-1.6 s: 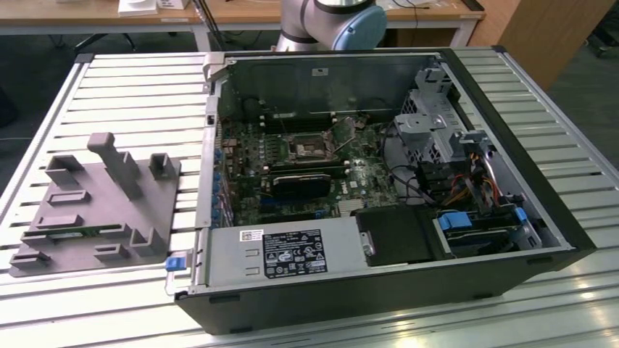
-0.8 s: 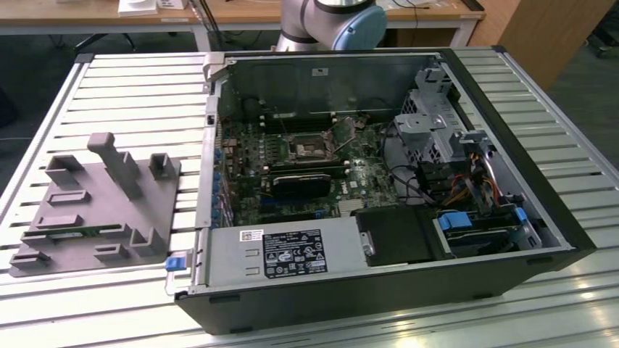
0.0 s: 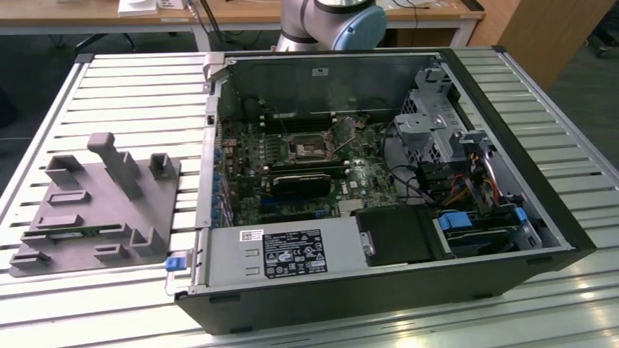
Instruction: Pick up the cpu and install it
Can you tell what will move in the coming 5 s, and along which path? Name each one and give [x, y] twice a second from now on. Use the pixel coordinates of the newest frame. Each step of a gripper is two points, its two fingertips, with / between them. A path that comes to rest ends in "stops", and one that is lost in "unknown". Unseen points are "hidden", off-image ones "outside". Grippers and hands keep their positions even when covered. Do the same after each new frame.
silver square CPU: hidden hidden hidden hidden hidden hidden hidden hidden [1, 33] [5, 33] [18, 33]
gripper: outside outside outside outside outside outside outside [10, 60]/outside [19, 59]/outside [34, 58]/outside [50, 58]/[6, 60]

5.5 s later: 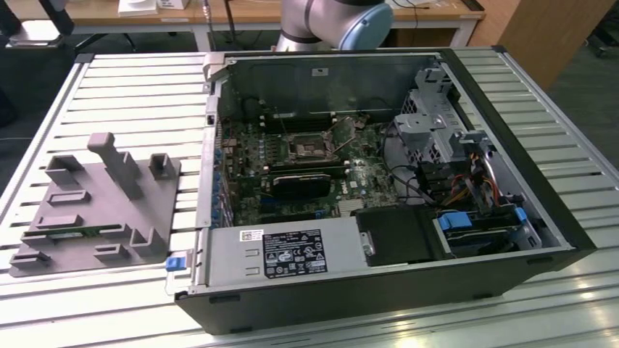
silver square CPU: [37, 33] [48, 34] [57, 34] [62, 34] [64, 34] [66, 34] [69, 34] [72, 35] [74, 35] [79, 35] [86, 35]
gripper: [68, 57]/[24, 59] [81, 56]/[37, 59] [89, 56]/[46, 58] [92, 56]/[49, 58] [94, 56]/[51, 58] [96, 56]/[53, 59] [98, 56]/[55, 59] [101, 56]/[58, 59] [102, 56]/[60, 59] [105, 57]/[63, 59] [108, 57]/[65, 59]

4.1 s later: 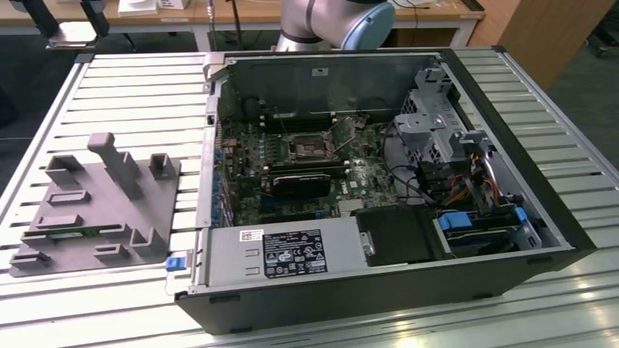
silver square CPU: [74, 35] [81, 35] [87, 35] [93, 36] [103, 36] [123, 37] [145, 38] [168, 39] [187, 38] [204, 37] [222, 37]
gripper: [103, 56]/[60, 59] [106, 57]/[63, 59] [109, 57]/[66, 59] [117, 57]/[74, 59] [130, 57]/[88, 59] [148, 58]/[107, 60] [169, 58]/[130, 60] [193, 56]/[154, 58] [206, 54]/[169, 56] [225, 53]/[189, 55] [241, 53]/[205, 55]

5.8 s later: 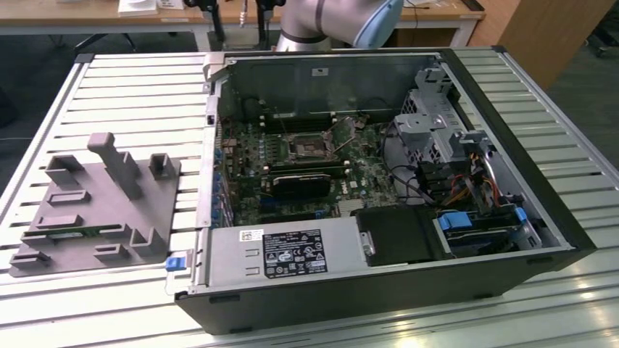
silver square CPU: [241, 38] [253, 39] [265, 40] [277, 41] [289, 43] [300, 42] [311, 42] [319, 42] stops
gripper: [259, 54]/[224, 55] [269, 54]/[234, 56] [281, 55]/[247, 57] [294, 55]/[260, 57] [305, 55]/[272, 56] [316, 54]/[282, 55] [328, 53]/[295, 55] [335, 53]/[303, 55] stops

